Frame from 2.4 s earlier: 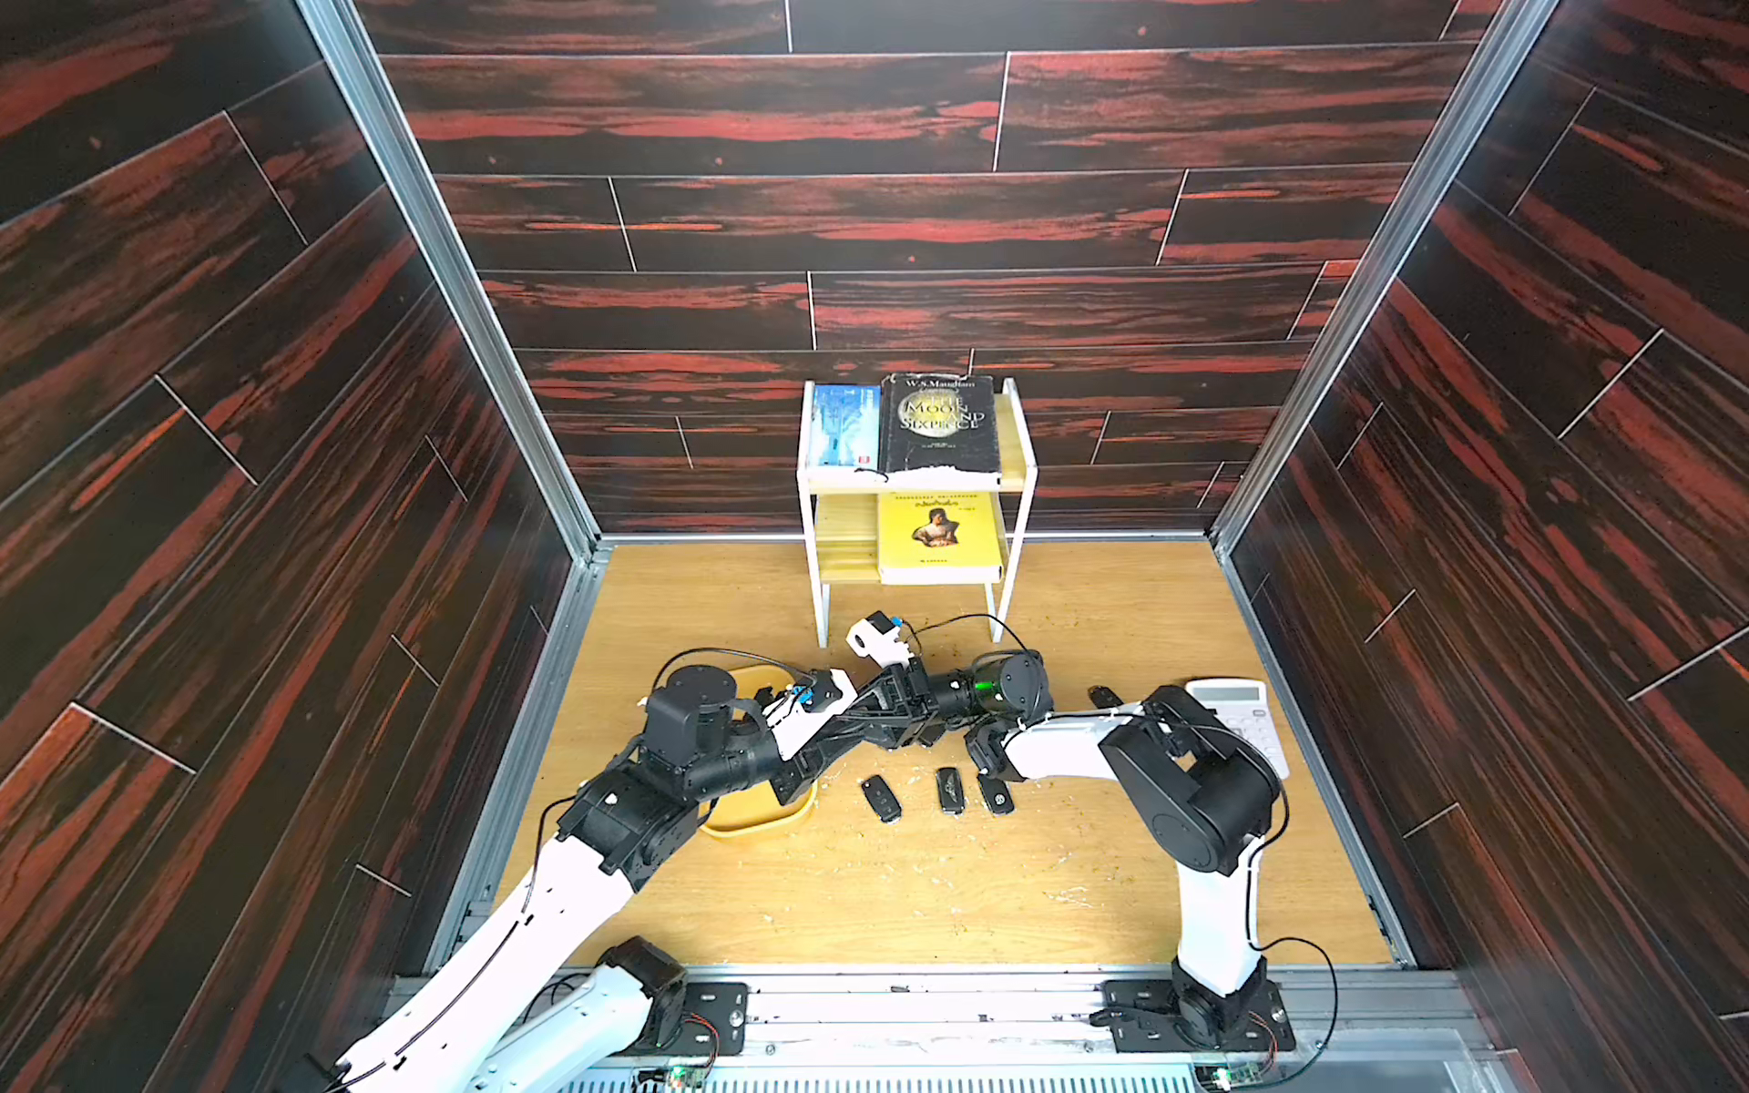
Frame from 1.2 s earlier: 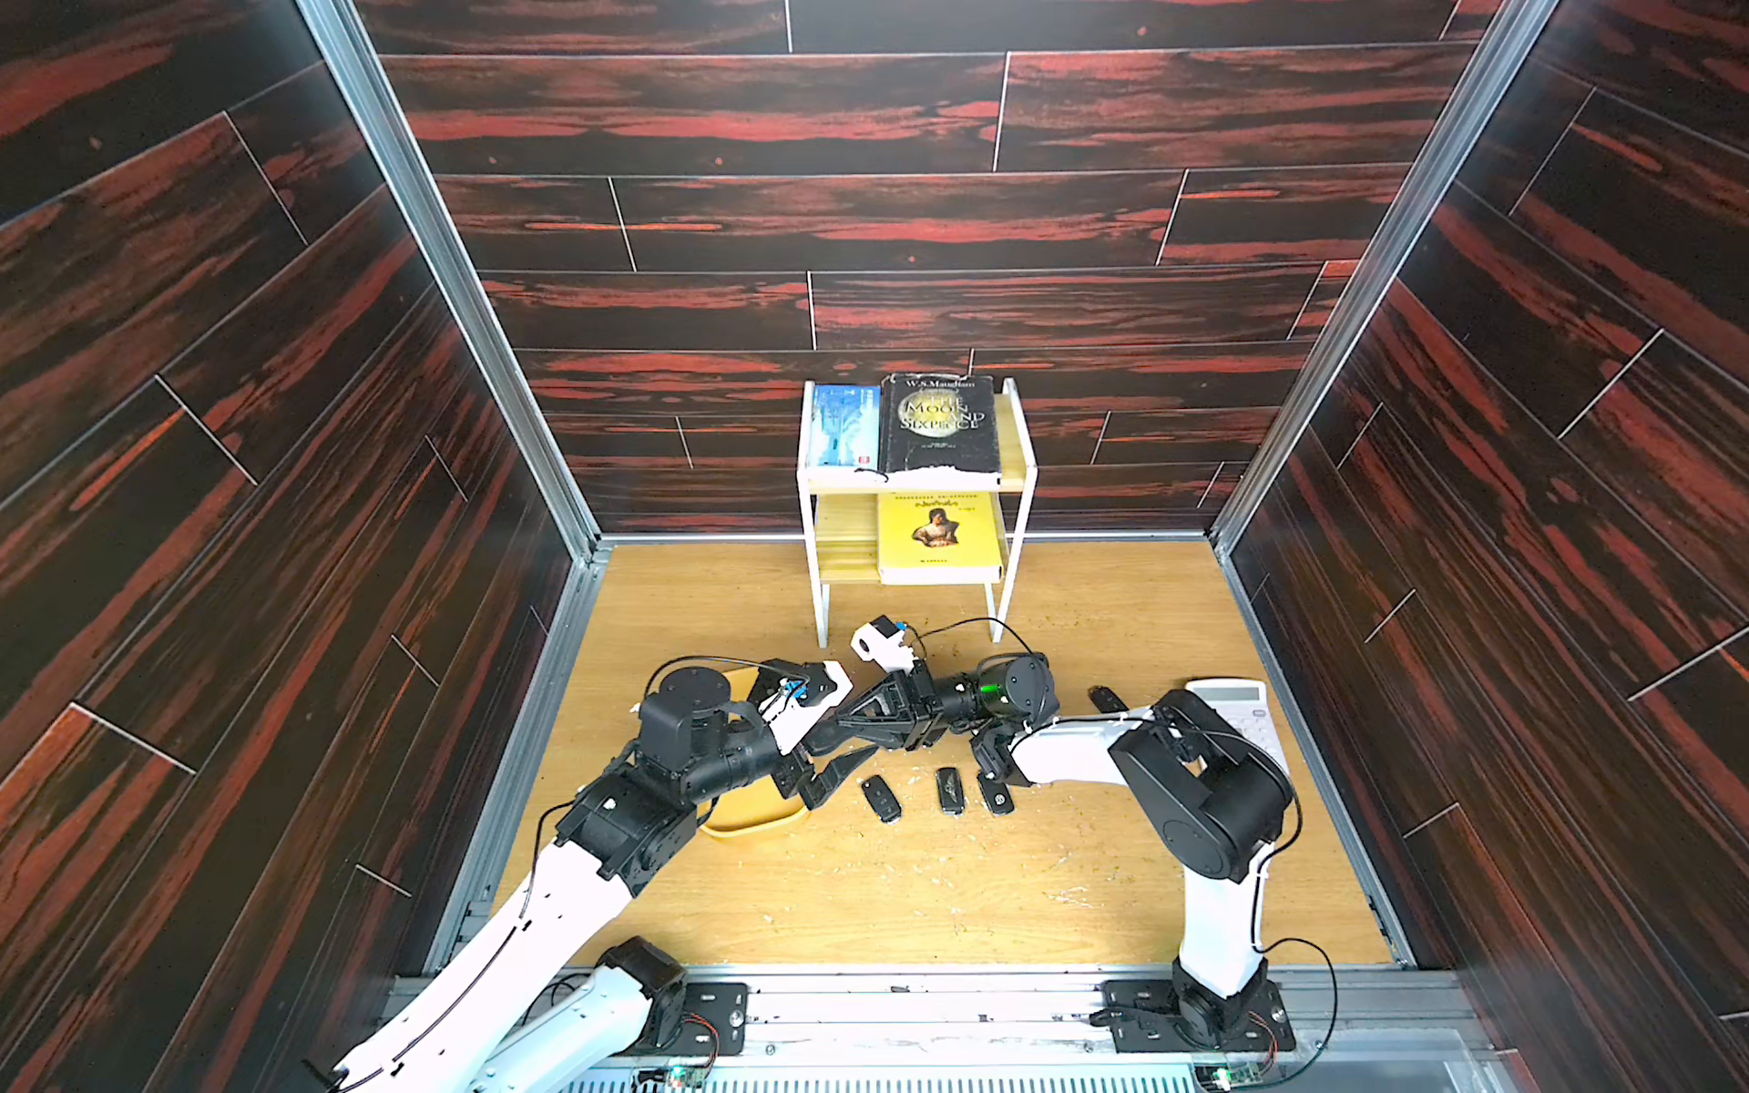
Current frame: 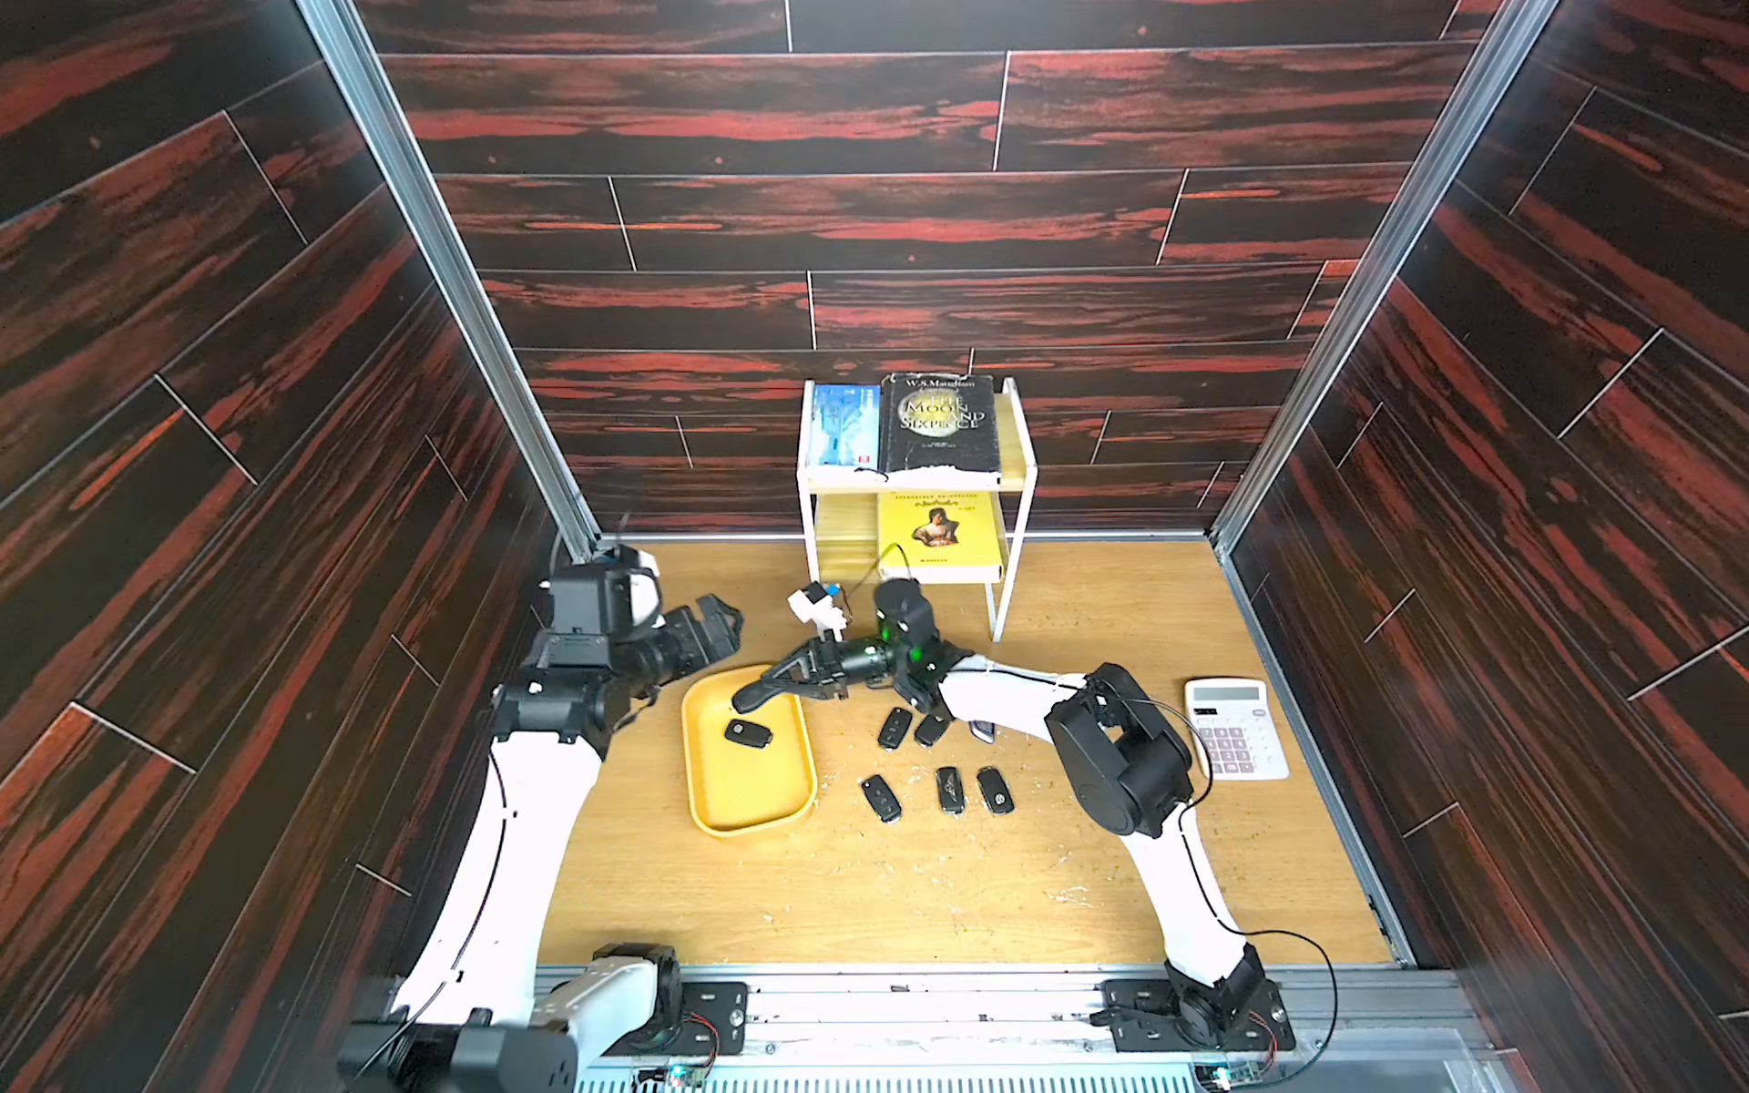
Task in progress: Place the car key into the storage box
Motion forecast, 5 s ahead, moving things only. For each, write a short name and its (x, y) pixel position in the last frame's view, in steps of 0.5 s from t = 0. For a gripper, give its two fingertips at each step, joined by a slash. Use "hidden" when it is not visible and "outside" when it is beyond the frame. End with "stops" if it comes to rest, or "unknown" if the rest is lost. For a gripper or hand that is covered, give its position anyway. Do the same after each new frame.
slim black car key: (752, 697) (747, 728) (743, 759) (741, 795) (747, 809) stops
robot's left gripper: (678, 647)/(740, 618) (672, 661)/(714, 610) (668, 670)/(708, 616) (615, 682)/(654, 622) (615, 679)/(653, 620) (610, 647)/(647, 592) (666, 646)/(712, 597) (805, 679)/(870, 662) (849, 700)/(911, 710) (847, 713)/(903, 728) (850, 727)/(902, 743)
robot's right gripper: (762, 679)/(765, 683) (757, 704)/(766, 702) (742, 751)/(752, 746) (736, 782)/(746, 777) (718, 789)/(741, 776) (726, 760)/(758, 740) (804, 674)/(867, 638) (971, 658)/(1050, 640) (1033, 658)/(1113, 653) (1065, 655)/(1145, 658) (1076, 655)/(1155, 661)

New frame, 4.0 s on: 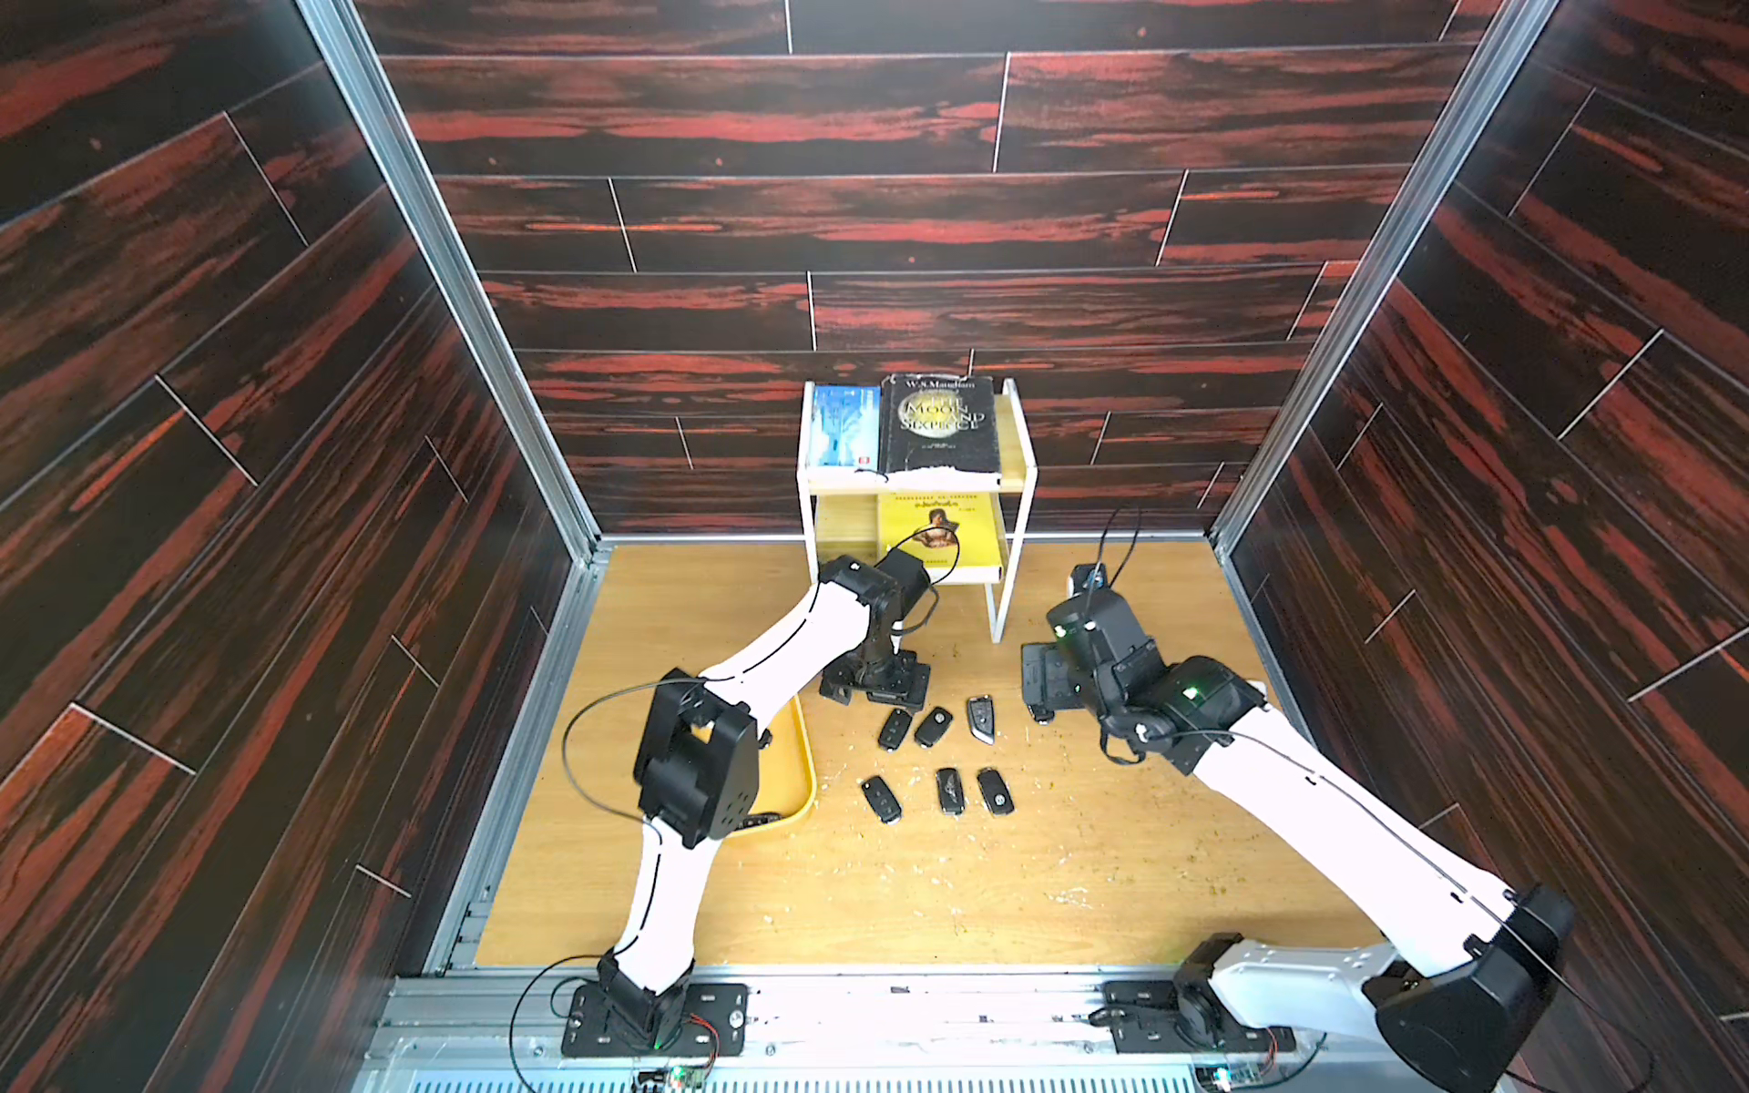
black car key: (894, 727) (889, 726) (885, 725) (883, 724) (883, 724) (883, 724) (882, 725) (877, 727) hidden hidden (754, 743)
robot's left gripper: (849, 700)/(911, 710) (847, 713)/(903, 728) (850, 727)/(902, 743) (870, 711)/(904, 720) (870, 714)/(901, 721) (875, 717)/(896, 722) (877, 722)/(894, 726) (867, 711)/(889, 717) (836, 636)/(863, 642) (738, 718)/(765, 714) (740, 737)/(765, 729)
robot's right gripper: (1033, 658)/(1113, 653) (1065, 655)/(1145, 658) (1076, 655)/(1155, 661) (1076, 660)/(1154, 666) (1073, 659)/(1150, 665) (1072, 661)/(1149, 667) (1070, 661)/(1146, 667) (1067, 660)/(1142, 666) (1056, 659)/(1130, 664) (1017, 673)/(1079, 678) (963, 731)/(996, 738)

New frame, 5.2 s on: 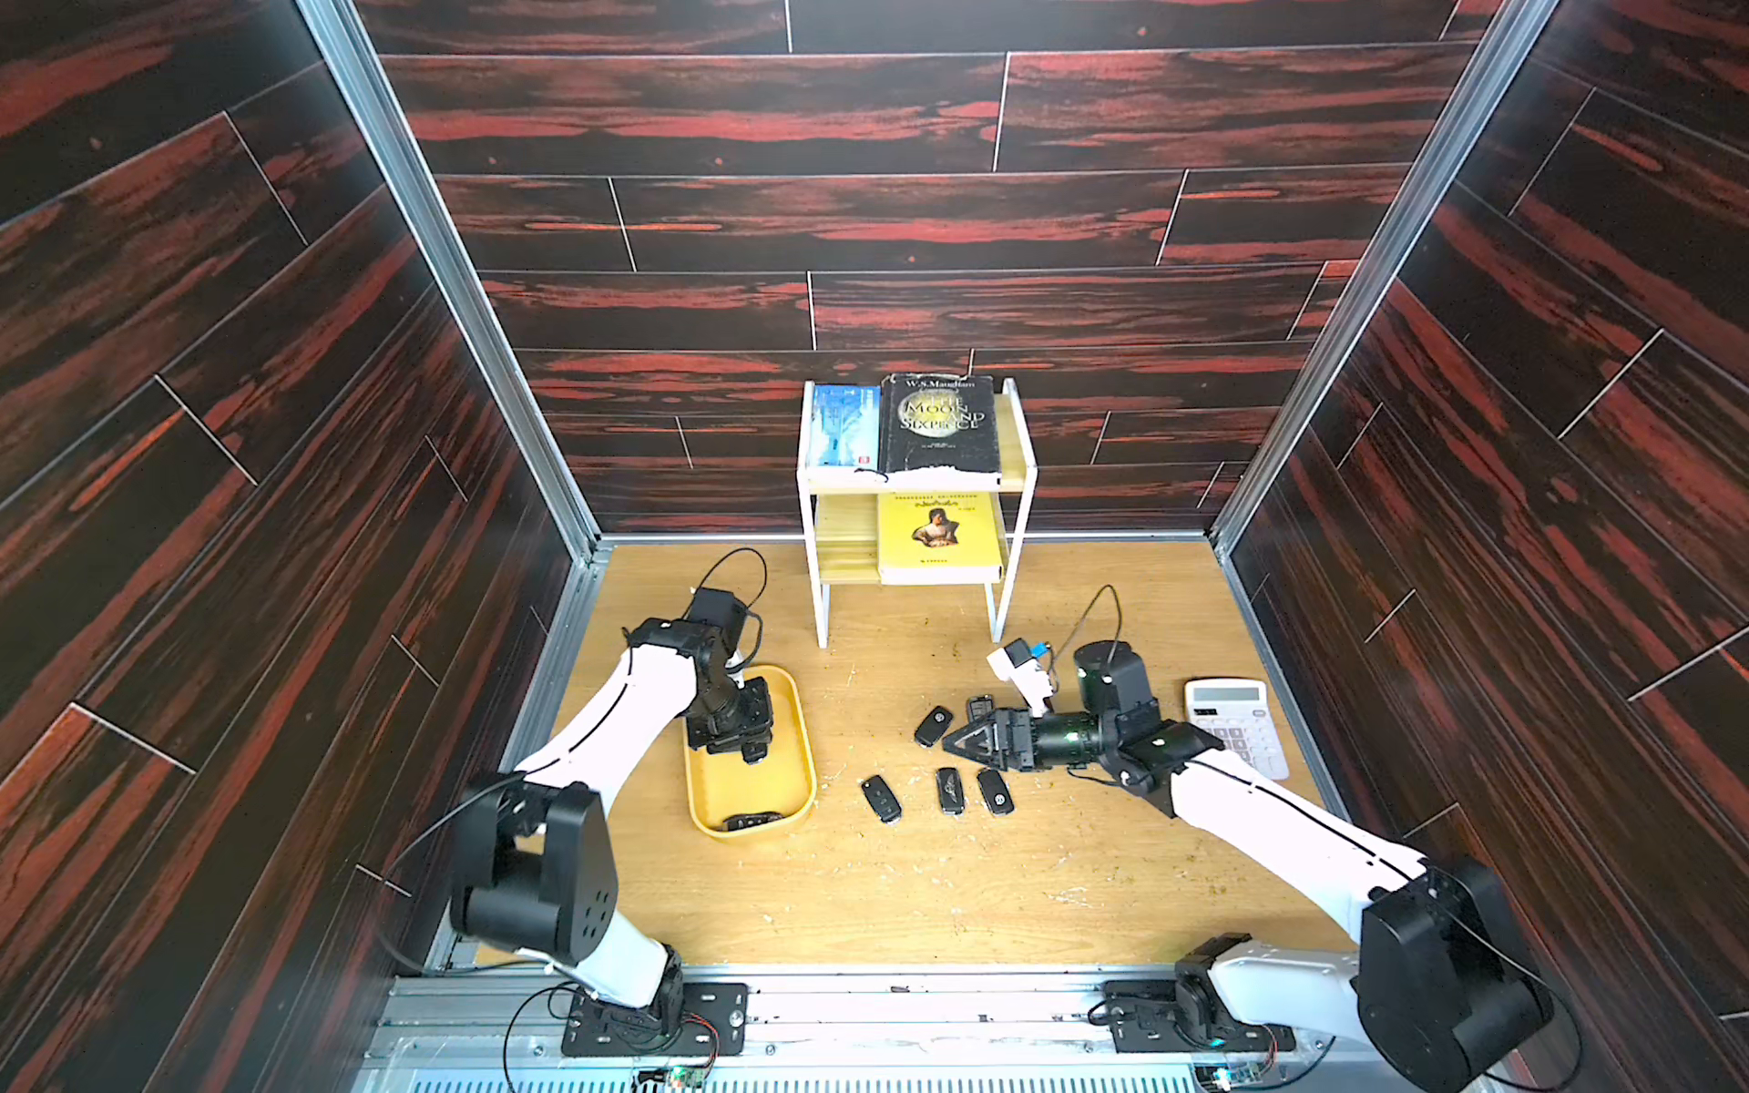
yellow storage box: (749, 749) (748, 749) (747, 749) (744, 747) (742, 746) (741, 746) (744, 747) (749, 748) (754, 749) (765, 743) (792, 719)
slim black car key: (752, 820) (750, 819) (749, 817) (749, 815) (749, 814) (749, 814) (754, 814) (764, 813) (773, 812) (776, 801) (792, 782)
black car key: hidden hidden (746, 732) (743, 731) (741, 730) (741, 730) (742, 729) (746, 728) (749, 727) (760, 716) (787, 697)
robot's left gripper: (744, 745)/(768, 737) (733, 746)/(757, 739) (712, 761)/(735, 754) (700, 766)/(750, 750) (707, 719)/(770, 692) (666, 682)/(728, 646) (668, 700)/(726, 661) (671, 702)/(727, 663) (660, 698)/(716, 658) stops
robot's right gripper: (943, 745)/(965, 747) (885, 768)/(904, 768) (862, 753)/(881, 751) (851, 755)/(875, 753) (819, 743)/(849, 735) (779, 738)/(811, 725) (783, 714)/(805, 704) (787, 707)/(795, 702) (797, 701)/(802, 698) (811, 693)/(816, 691) (842, 685)/(848, 683)

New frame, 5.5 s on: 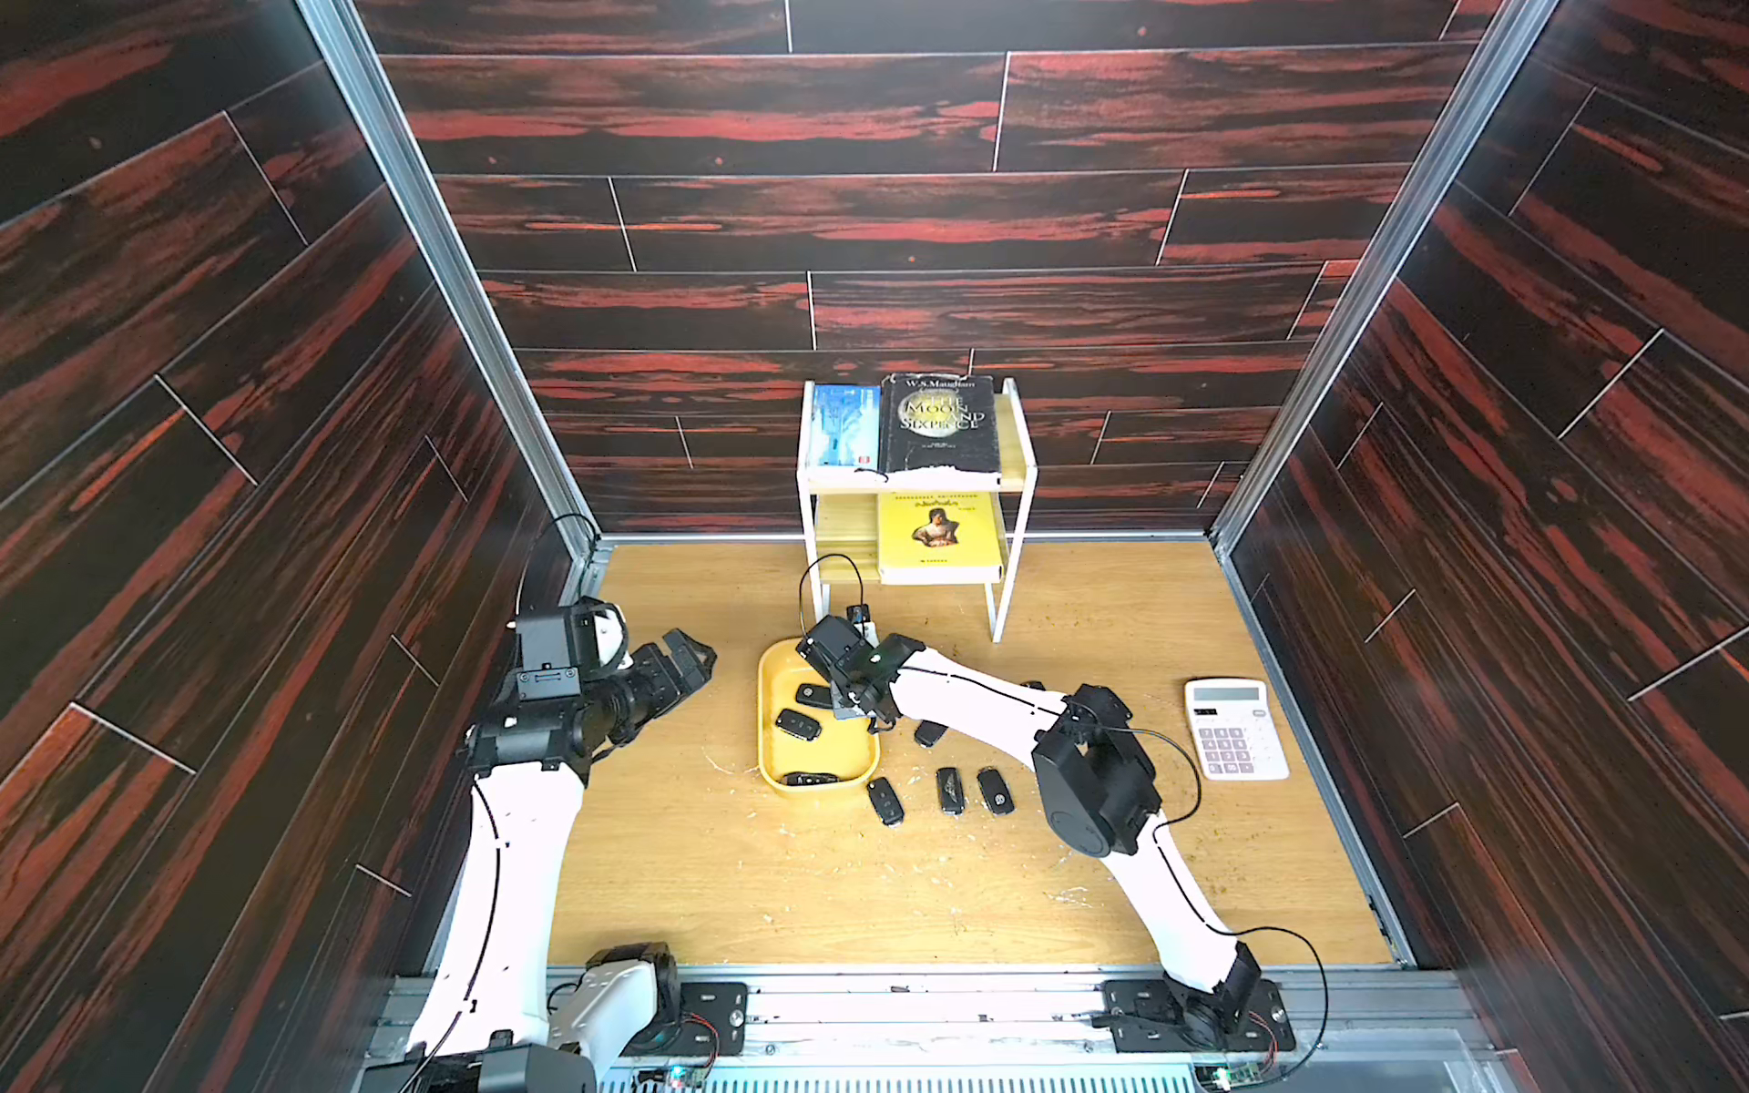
black and silver car key: (885, 801) (885, 801) (885, 801) (885, 801) (885, 801) hidden hidden hidden hidden hidden (891, 762)
robot's left gripper: (658, 697)/(712, 655) (663, 697)/(716, 655) (675, 700)/(725, 660) (696, 722)/(756, 688) (711, 738)/(770, 705) (720, 749)/(777, 717) (721, 748)/(777, 717) (722, 746)/(778, 714) (722, 745)/(778, 714) (721, 744)/(777, 713) (729, 723)/(782, 694)
robot's right gripper: (870, 689)/(876, 688) (857, 698)/(903, 691) (861, 683)/(926, 673) (893, 705)/(955, 687) (883, 822)/(937, 789) (875, 833)/(923, 803) (872, 827)/(917, 799) (871, 817)/(906, 794) (876, 822)/(907, 801) (876, 819)/(897, 805) (890, 796)/(912, 782)

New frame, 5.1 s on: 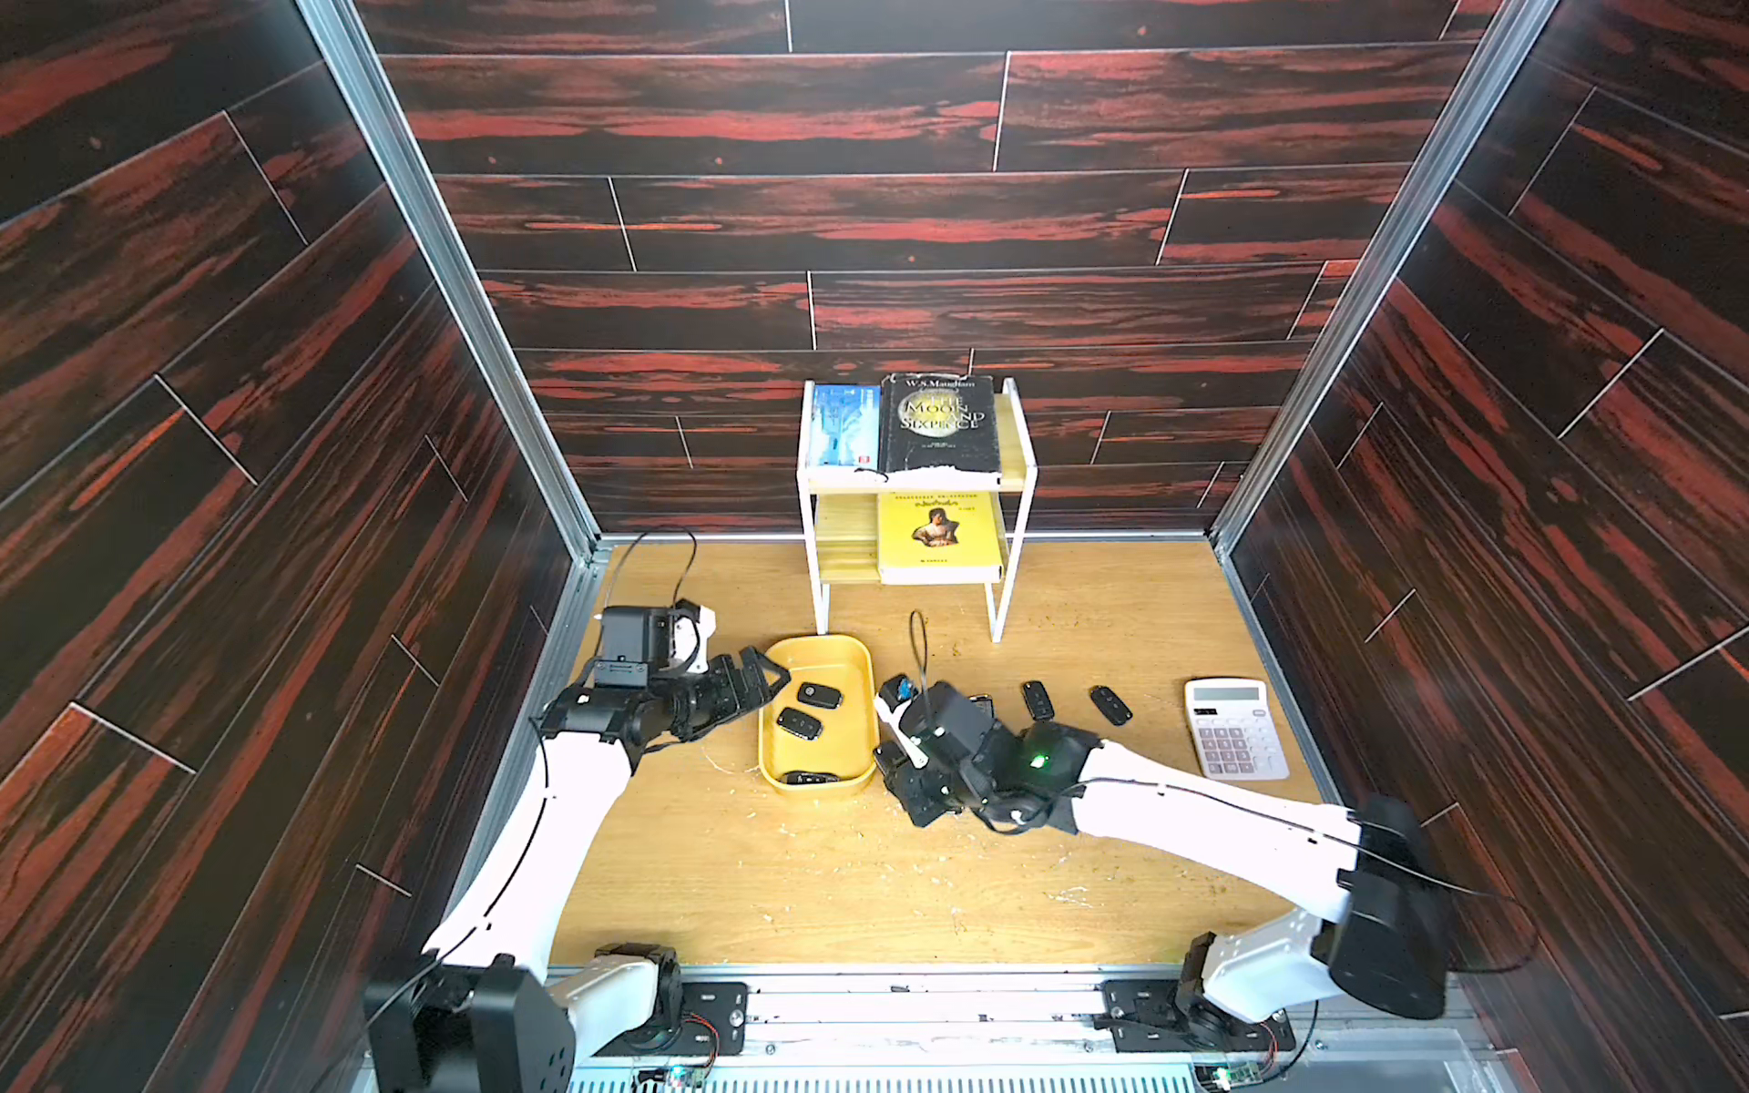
black and silver car key: (891, 762) (897, 706) (882, 689) (858, 699) (860, 710) (861, 719) stops
robot's left gripper: (738, 703)/(788, 677) (788, 684)/(842, 730) (804, 702)/(849, 774) (823, 702)/(859, 779) (827, 676)/(866, 753) (849, 680)/(884, 759) (856, 684)/(884, 746) stops
robot's right gripper: (887, 783)/(909, 769) (894, 708)/(912, 698) (881, 712)/(889, 710) (866, 712)/(865, 715) (867, 722)/(866, 726) stops

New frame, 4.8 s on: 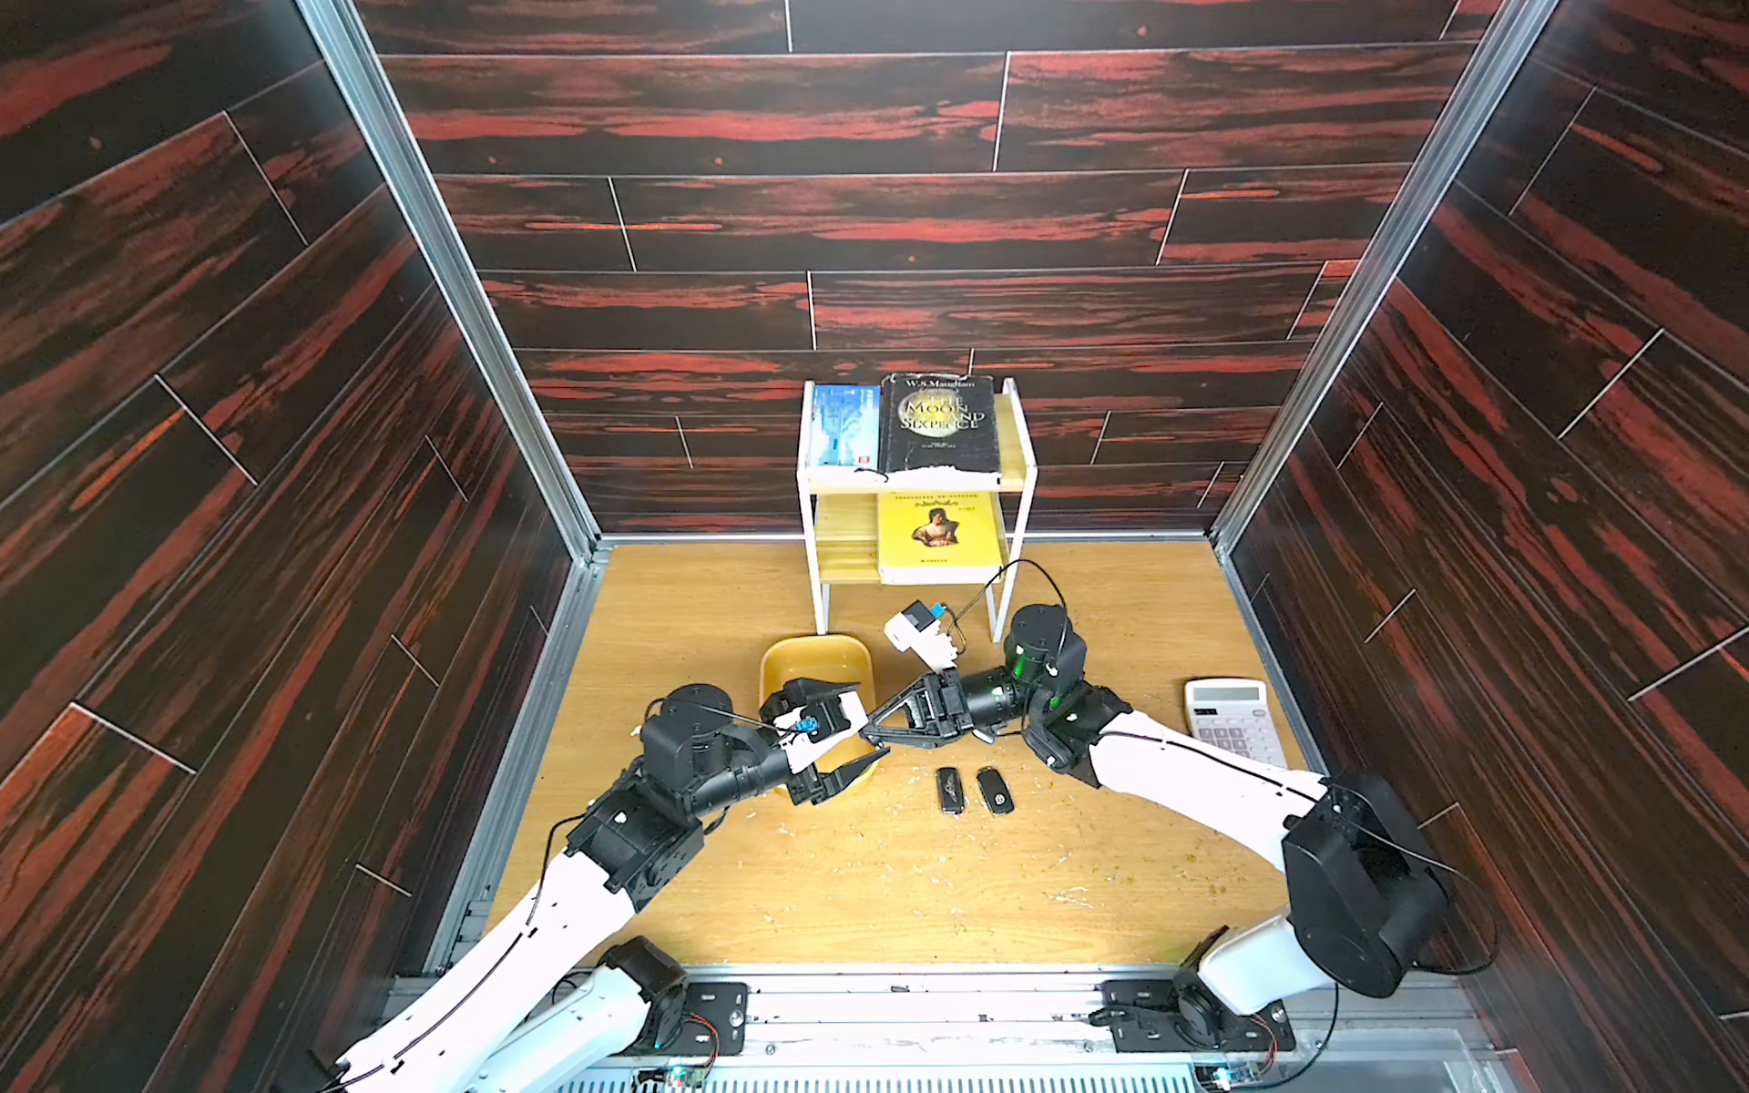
robot's left gripper: (861, 688)/(886, 749) (861, 690)/(886, 750) (860, 691)/(886, 750) (862, 695)/(888, 754) (857, 697)/(885, 752) (836, 678)/(869, 722) (832, 688)/(866, 723) (826, 684)/(863, 712) (821, 672)/(860, 691) stops
robot's right gripper: (862, 727)/(861, 732) (862, 728)/(860, 733) (861, 728)/(859, 734) (857, 724)/(854, 735) (890, 678)/(886, 691) (939, 659)/(933, 670) (968, 658)/(964, 668) (994, 660)/(994, 670) stops

